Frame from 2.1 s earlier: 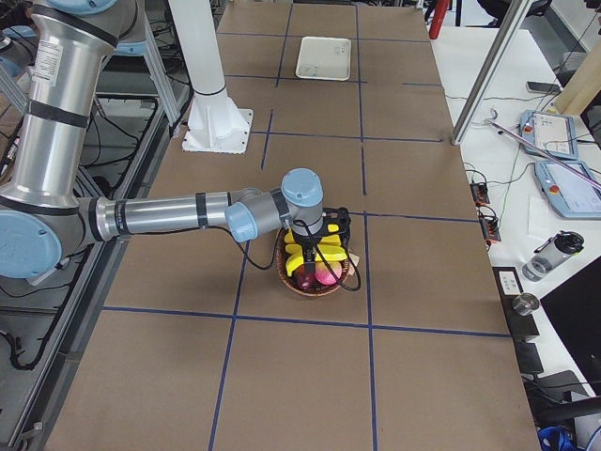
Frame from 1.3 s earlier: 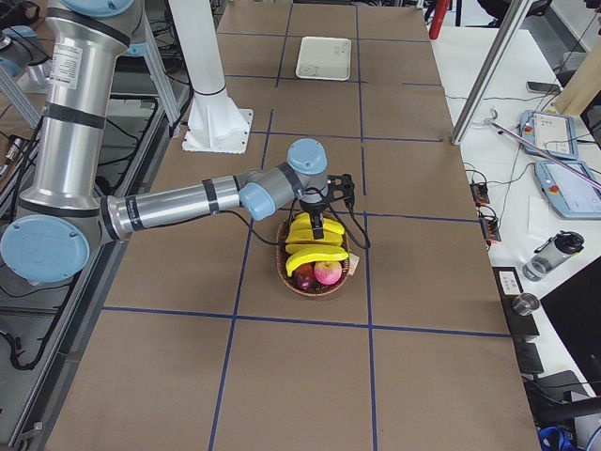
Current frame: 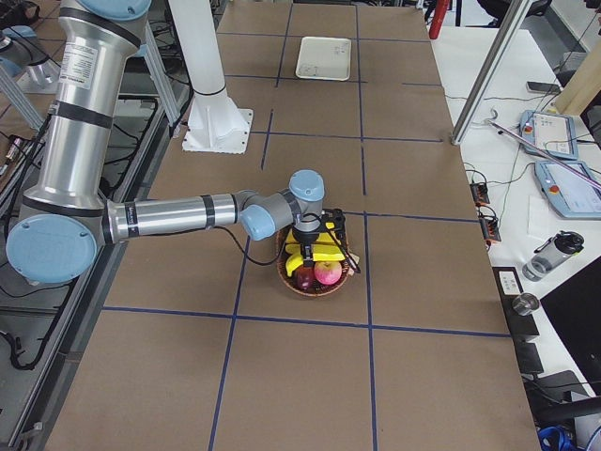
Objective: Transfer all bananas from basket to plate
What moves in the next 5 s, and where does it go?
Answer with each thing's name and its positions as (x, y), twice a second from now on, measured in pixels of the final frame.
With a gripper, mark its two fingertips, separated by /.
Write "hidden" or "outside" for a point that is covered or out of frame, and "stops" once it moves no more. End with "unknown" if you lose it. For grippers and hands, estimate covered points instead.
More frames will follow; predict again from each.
yellow banana: (316, 256) (319, 251) (322, 247) (331, 220) (347, 169) (345, 137) (336, 115) (327, 95) (324, 85) (322, 79) (320, 78)
robot's left gripper: outside outside outside outside outside (338, 8)/(338, 12) (345, 37)/(348, 39) (340, 55)/(348, 52) (323, 69)/(331, 63) (314, 81)/(322, 75) (312, 85)/(320, 79)
robot's right gripper: (304, 246)/(306, 265) (304, 250)/(306, 265) (312, 246)/(314, 257) (316, 223)/(318, 235) (339, 162)/(341, 172) (334, 128)/(335, 138) (324, 113)/(324, 122) (312, 91)/(311, 100) (307, 78)/(307, 88) (305, 76)/(305, 85) (302, 76)/(302, 85)

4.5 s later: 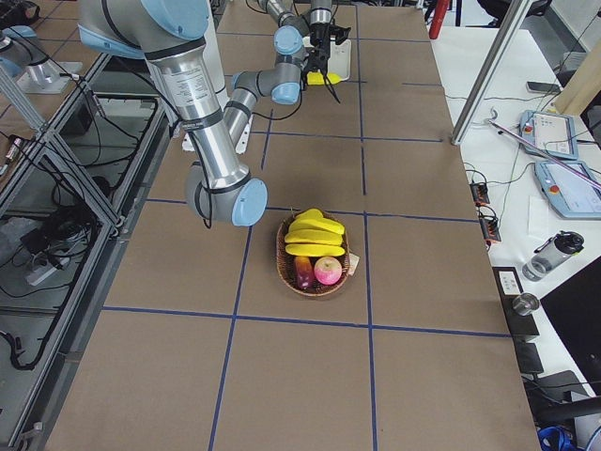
yellow banana: (322, 79) (321, 78) (319, 78) (318, 77) (326, 72) (335, 66) (337, 51) (335, 42) (332, 41) (328, 42) (326, 43)
robot's left gripper: (314, 80)/(322, 75) (312, 85)/(320, 78) (313, 87)/(317, 83) (314, 85)/(317, 83) (322, 85)/(325, 84) (338, 76)/(341, 77) (338, 54)/(340, 57) (338, 43)/(339, 46) (332, 43)/(334, 46) (330, 39)/(334, 46) (333, 36)/(337, 44)
robot's right gripper: (305, 76)/(306, 85) (302, 76)/(302, 85) (302, 75)/(302, 85) (301, 71)/(302, 86) (300, 65)/(301, 89) (308, 74)/(307, 98) (317, 88)/(315, 112) (320, 90)/(318, 114) (321, 92)/(319, 116) (325, 95)/(322, 119) (331, 126)/(329, 150)

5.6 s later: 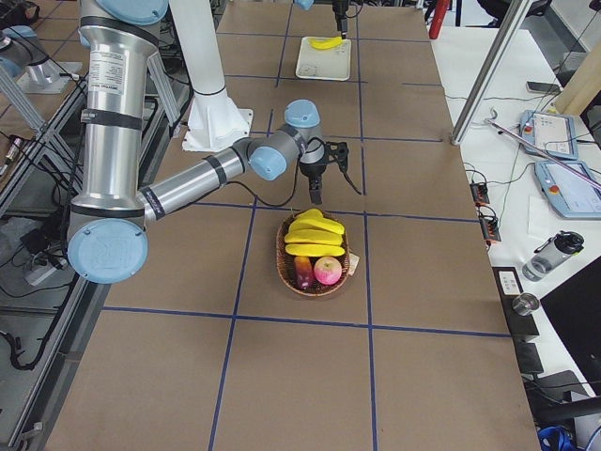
yellow banana: (317, 225) (317, 225) (317, 225) (317, 225) (317, 225) (317, 225) (318, 224) (320, 220) (324, 204) (323, 166) (323, 128)
robot's left gripper: (338, 33)/(341, 41) (338, 34)/(342, 41) (339, 35)/(343, 42) (338, 35)/(342, 43) (338, 35)/(342, 43) (338, 35)/(342, 43) (338, 35)/(342, 42) (338, 35)/(342, 42) (338, 35)/(342, 42) (338, 42)/(343, 48) (336, 66)/(343, 67)
robot's right gripper: (318, 179)/(319, 202) (316, 200)/(314, 219) (311, 206)/(309, 221) (309, 211)/(307, 224) (308, 212)/(306, 225) (308, 214)/(307, 226) (309, 216)/(307, 227) (310, 217)/(308, 225) (316, 198)/(314, 207) (316, 150)/(316, 161) (318, 108)/(318, 119)

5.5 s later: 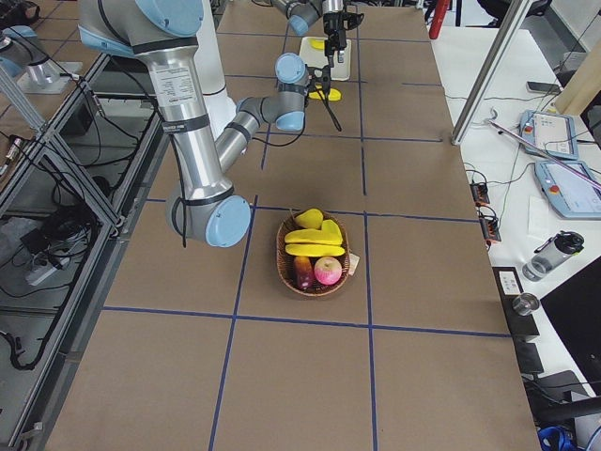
yellow banana: (322, 94) (314, 80) (314, 78) (314, 78) (313, 78) (318, 73) (327, 63) (329, 57) (328, 53) stops
robot's left gripper: (331, 69)/(339, 65) (323, 77)/(331, 72) (312, 84)/(319, 79) (307, 86)/(314, 83) (309, 88)/(312, 86) (317, 86)/(319, 85) (334, 75)/(337, 76) (331, 55)/(333, 57) (328, 49)/(330, 52) (327, 47)/(329, 52) (328, 41)/(330, 50)
robot's right gripper: (308, 87)/(308, 98) (298, 74)/(298, 85) (297, 71)/(297, 82) (297, 71)/(297, 82) (295, 70)/(295, 85) (292, 64)/(292, 88) (299, 82)/(299, 106) (312, 111)/(310, 135) (318, 123)/(315, 146) (320, 130)/(317, 154) (317, 153)/(316, 176)

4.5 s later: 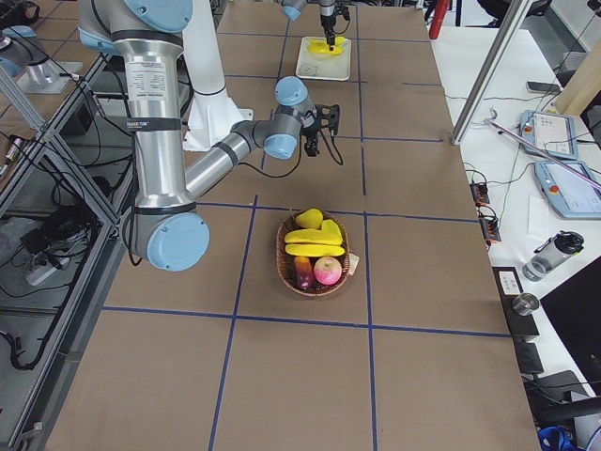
yellow banana: (314, 237) (314, 237) (314, 237) (314, 237) (314, 237) (314, 236) (316, 233) (318, 229) (320, 218) (325, 171) (331, 124)
robot's left gripper: (327, 47)/(329, 52) (328, 41)/(330, 50) (328, 38)/(332, 47) (322, 52)/(327, 60) (319, 57)/(325, 65) (320, 57)/(325, 66) (320, 58)/(325, 67) (320, 58)/(325, 67) (320, 58)/(326, 67) (322, 61)/(327, 68) (323, 70)/(331, 71)
robot's right gripper: (320, 129)/(317, 153) (318, 151)/(316, 175) (310, 183)/(308, 207) (306, 208)/(304, 232) (307, 219)/(304, 242) (306, 223)/(303, 245) (306, 227)/(303, 245) (306, 229)/(304, 240) (312, 217)/(310, 229) (325, 169)/(325, 181) (325, 115)/(324, 126)

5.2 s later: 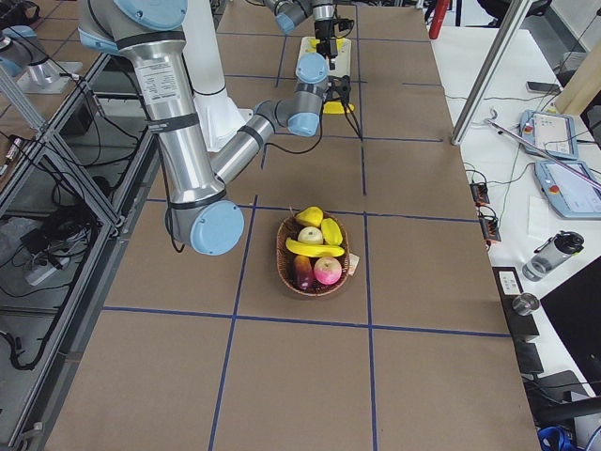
yellow banana: (332, 108) (323, 92) (316, 82) (316, 81) (316, 81) (318, 78) (330, 65) (328, 59) stops
robot's left gripper: (323, 73)/(331, 72) (323, 74)/(333, 69) (317, 83)/(326, 76) (313, 87)/(322, 80) (315, 88)/(318, 85) (318, 87)/(321, 85) (335, 72)/(338, 72) (330, 60)/(333, 62) (327, 58)/(330, 60) (327, 56)/(331, 60) (324, 48)/(331, 55)
robot's right gripper: (320, 103)/(320, 114) (306, 83)/(305, 93) (301, 76)/(302, 87) (301, 76)/(301, 86) (301, 75)/(301, 87) (300, 66)/(300, 90) (305, 79)/(304, 103) (311, 91)/(310, 116) (316, 97)/(314, 122) (321, 112)/(319, 137) (315, 149)/(313, 174)

